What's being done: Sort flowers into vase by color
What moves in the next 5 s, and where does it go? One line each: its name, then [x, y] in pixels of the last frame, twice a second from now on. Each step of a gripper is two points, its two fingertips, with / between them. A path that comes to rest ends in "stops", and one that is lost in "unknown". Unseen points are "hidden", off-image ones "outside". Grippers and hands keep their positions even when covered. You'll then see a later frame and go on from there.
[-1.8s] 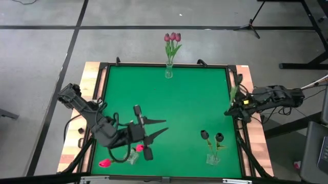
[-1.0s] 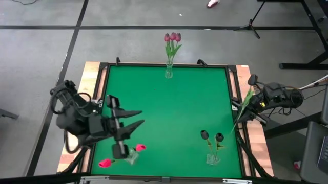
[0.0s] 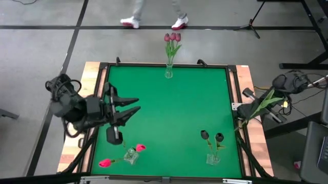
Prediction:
black tulip with long green leaves: [264, 103] [262, 96] [246, 105] [252, 109] [269, 114] [288, 120] [297, 123] [273, 118] [261, 116] [263, 116] [271, 116]
robot's left gripper: [138, 100]/[139, 107] [157, 76]/[160, 81] [165, 86]/[168, 90] [166, 92]/[169, 96] [168, 91]/[170, 95] [168, 91]/[170, 95] [169, 91]/[171, 95] [169, 92]/[171, 95] [169, 93]/[171, 96] [167, 90]/[170, 93] [167, 93]/[169, 96]
robot's right gripper: [246, 122]/[246, 122] [244, 112]/[244, 112] [233, 125]/[233, 125] [232, 130]/[232, 130] [256, 108]/[256, 108] [259, 108]/[259, 108] [269, 135]/[269, 135] [252, 133]/[252, 133] [257, 134]/[257, 134] [247, 125]/[247, 125] [258, 136]/[258, 136]

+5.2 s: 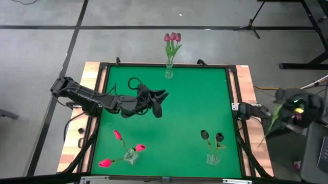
black tulip with long green leaves: [274, 116] [268, 115] [262, 115] [260, 115] [260, 115] [278, 106] [279, 105] [298, 94] [257, 116] [265, 134] [260, 123]
robot's left gripper: [166, 91]/[169, 94] [165, 87]/[168, 90] [165, 94]/[167, 98] [164, 93]/[166, 97] [163, 93]/[166, 95] [163, 92]/[166, 94] [163, 95]/[166, 97] [162, 101]/[164, 104] stops
robot's right gripper: [267, 134]/[267, 134] [249, 94]/[249, 94] [240, 118]/[240, 118] [248, 133]/[248, 133] [255, 138]/[255, 138] [259, 127]/[259, 127] [265, 125]/[265, 125] [276, 115]/[276, 115] [246, 137]/[246, 137] [245, 148]/[245, 148] [236, 132]/[236, 132]

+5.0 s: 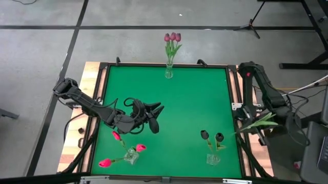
black tulip with long green leaves: [260, 123] [255, 124] [249, 125] [244, 127] [243, 130] [243, 133] [243, 132] [240, 131] [237, 130] [234, 131] [232, 132]
robot's right gripper: [236, 132]/[236, 132] [236, 143]/[236, 143] [236, 138]/[236, 138] [231, 142]/[231, 142] [230, 144]/[230, 144] [229, 146]/[229, 146] [229, 148]/[229, 148] [223, 143]/[223, 143] [228, 143]/[228, 143] [226, 146]/[226, 145] [223, 146]/[223, 146]

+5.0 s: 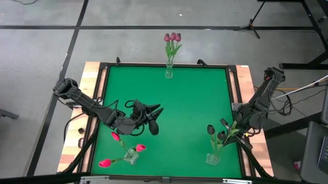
black tulip with long green leaves: [232, 132] [232, 132] [229, 135] [227, 138] [228, 140] [228, 138] [225, 135] [224, 132] [228, 133] [227, 130] [227, 130]
black tulip with thin stem: [212, 139] [212, 139] [212, 139] [211, 139] [210, 141] [211, 144] stops
robot's right gripper: [223, 146]/[223, 146] [223, 146]/[222, 146] [221, 149]/[220, 148] [220, 150]/[220, 150] [223, 154]/[220, 151] [226, 156]/[220, 151] [227, 157]/[221, 152] [227, 157]/[221, 151] [229, 152]/[224, 147] [230, 149]/[225, 143] [230, 142]/[226, 135]

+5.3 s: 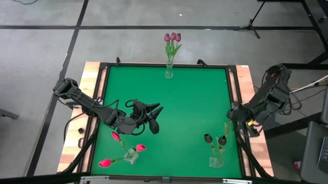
black tulip with long green leaves: [227, 130] [225, 130] [220, 131] [221, 129] [221, 129] [221, 130] [219, 131] stops
robot's left gripper: [160, 104]/[163, 107] [160, 104]/[163, 107] [161, 104]/[163, 107] [166, 102]/[169, 105] [175, 101]/[177, 104] [175, 102]/[177, 105] stops
robot's right gripper: [232, 131]/[229, 124] [228, 105]/[228, 98] [225, 122]/[223, 115] [229, 123]/[226, 116] [226, 109]/[225, 102] [222, 110]/[222, 102] [222, 121]/[220, 113] [227, 124]/[224, 116] [232, 132]/[229, 125] [225, 137]/[222, 131] [222, 139]/[218, 133]

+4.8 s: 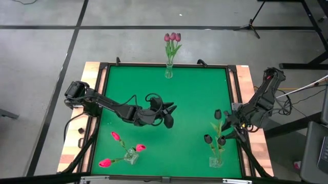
black tulip with long green leaves: [218, 130] [218, 130] [220, 133] [222, 138] [224, 143] [224, 145] [224, 144] [222, 145] [220, 146] [218, 147] [217, 149]
robot's right gripper: [222, 139]/[218, 133] [221, 140]/[217, 133] [223, 146]/[218, 140] [228, 152]/[222, 145] [230, 153]/[223, 147] [227, 154]/[223, 150] [225, 150]/[222, 146] [219, 136]/[217, 132] [223, 142]/[220, 138] [220, 145]/[218, 141] [224, 136]/[222, 131]

